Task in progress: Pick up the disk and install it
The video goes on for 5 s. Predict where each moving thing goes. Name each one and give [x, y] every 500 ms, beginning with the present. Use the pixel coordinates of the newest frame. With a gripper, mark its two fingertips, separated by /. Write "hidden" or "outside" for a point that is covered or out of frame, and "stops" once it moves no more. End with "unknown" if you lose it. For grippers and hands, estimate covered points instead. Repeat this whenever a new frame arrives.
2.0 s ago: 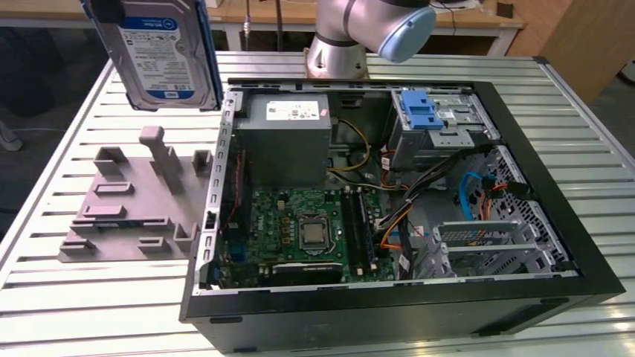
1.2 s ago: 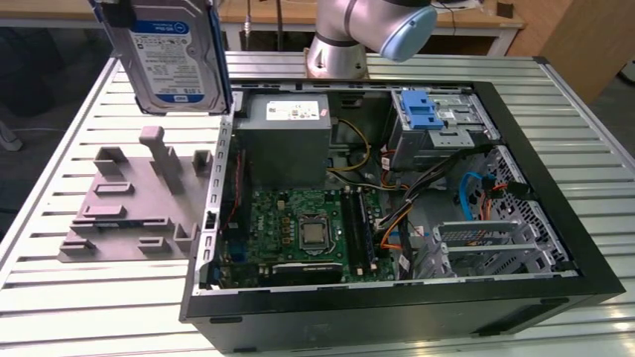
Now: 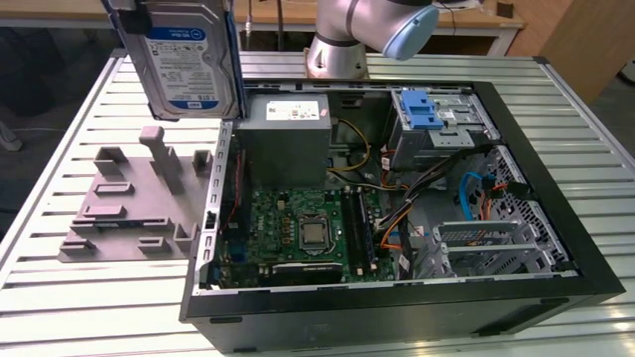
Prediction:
hard disk in blue caddy: [186, 59] [190, 61] [193, 63] [197, 66] [201, 69] [206, 71] [220, 74] [236, 75] [252, 77] [265, 77] [274, 78]
gripper: [158, 27]/[151, 40] [163, 30]/[156, 43] [167, 32]/[160, 46] [170, 35]/[163, 49] [173, 39]/[167, 53] [181, 42]/[175, 56] [193, 44]/[187, 59] [208, 46]/[203, 60] [225, 47]/[222, 61] [239, 47]/[237, 62] [246, 48]/[244, 63]

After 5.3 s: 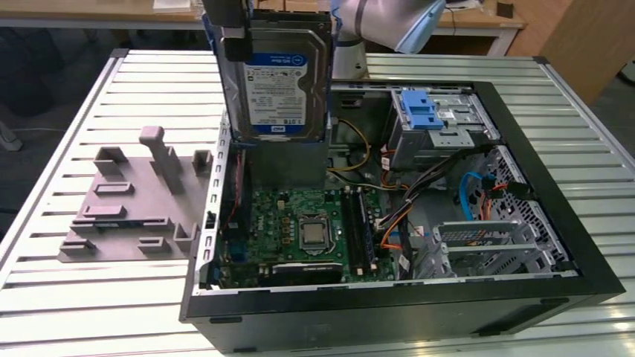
hard disk in blue caddy: [279, 78] [289, 79] [301, 80] [315, 82] [325, 83] [334, 84] [342, 85] [348, 85] [352, 86] [356, 87] [360, 92]
gripper: [251, 49]/[249, 64] [262, 49]/[261, 64] [274, 50]/[273, 65] [289, 51]/[289, 67] [300, 52]/[300, 68] [309, 53]/[310, 69] [316, 54]/[318, 69] [323, 54]/[324, 70] [326, 54]/[328, 70] [330, 56]/[332, 72] [333, 60]/[336, 76]

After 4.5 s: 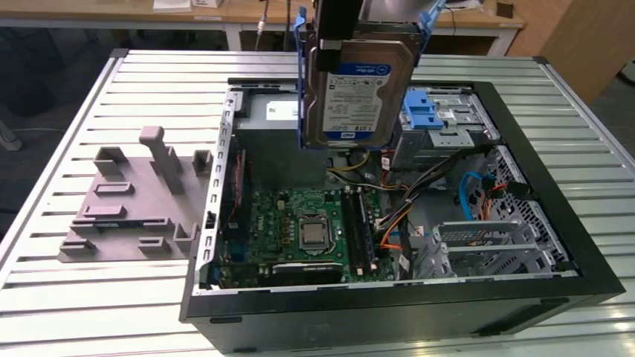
hard disk in blue caddy: [356, 87] [360, 92] [363, 96] [366, 102] [368, 112] [374, 119] [382, 125] [390, 131] [398, 137] [405, 142] [412, 147]
gripper: [330, 56]/[332, 72] [333, 60]/[336, 76] [336, 64]/[339, 81] [338, 70]/[341, 87] [340, 80]/[343, 98] [343, 89]/[346, 108] [350, 94]/[354, 113] [363, 96]/[368, 116] [369, 102]/[374, 122] [374, 109]/[379, 130] [384, 113]/[390, 134]

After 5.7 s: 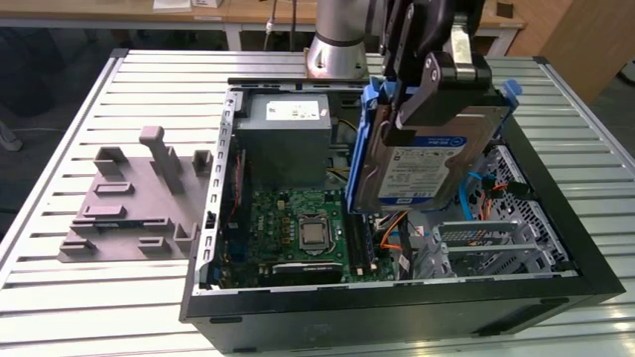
hard disk in blue caddy: [423, 155] [429, 161] [435, 166] [443, 167] [450, 168] [458, 170] [466, 171] [473, 172] [480, 173] [486, 173] [493, 174]
gripper: [394, 119]/[400, 141] [398, 126]/[405, 148] [406, 131]/[413, 154] [416, 133]/[424, 155] [424, 134]/[432, 157] [431, 135]/[440, 158] [440, 136]/[449, 158] [446, 137]/[456, 159] [453, 138]/[463, 160] [461, 139]/[471, 161] [468, 139]/[479, 161]

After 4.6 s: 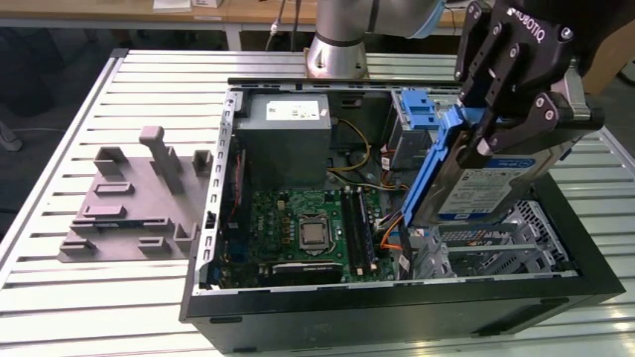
hard disk in blue caddy: [487, 174] [494, 175] [500, 175] [506, 175] [512, 176] [517, 177] [522, 178] [525, 181] [527, 184] [528, 188] [526, 190]
gripper: [462, 139]/[473, 161] [470, 139]/[481, 161] [476, 140]/[487, 162] [481, 140]/[493, 162] [488, 141]/[500, 163] [495, 141]/[508, 164] [500, 143]/[513, 165] [505, 146]/[518, 168] [507, 149]/[520, 171] [507, 153]/[520, 176] [507, 156]/[519, 179]

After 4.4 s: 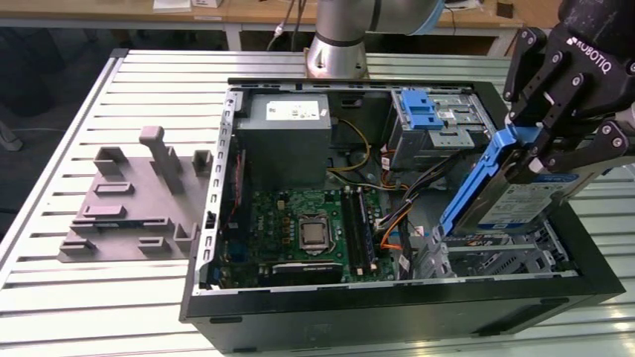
hard disk in blue caddy: [528, 187] [526, 190] [525, 192] [523, 194] [521, 197] [519, 199] [518, 200] [517, 201] [515, 203] [483, 239] [473, 252]
gripper: [507, 153]/[520, 175] [507, 156]/[519, 178] [506, 159]/[518, 181] [505, 161]/[517, 184] [503, 164]/[515, 187] [501, 167]/[513, 190] [499, 170]/[511, 192] [499, 171]/[510, 193] [497, 173]/[508, 195] [494, 174]/[505, 197] [492, 173]/[505, 200]

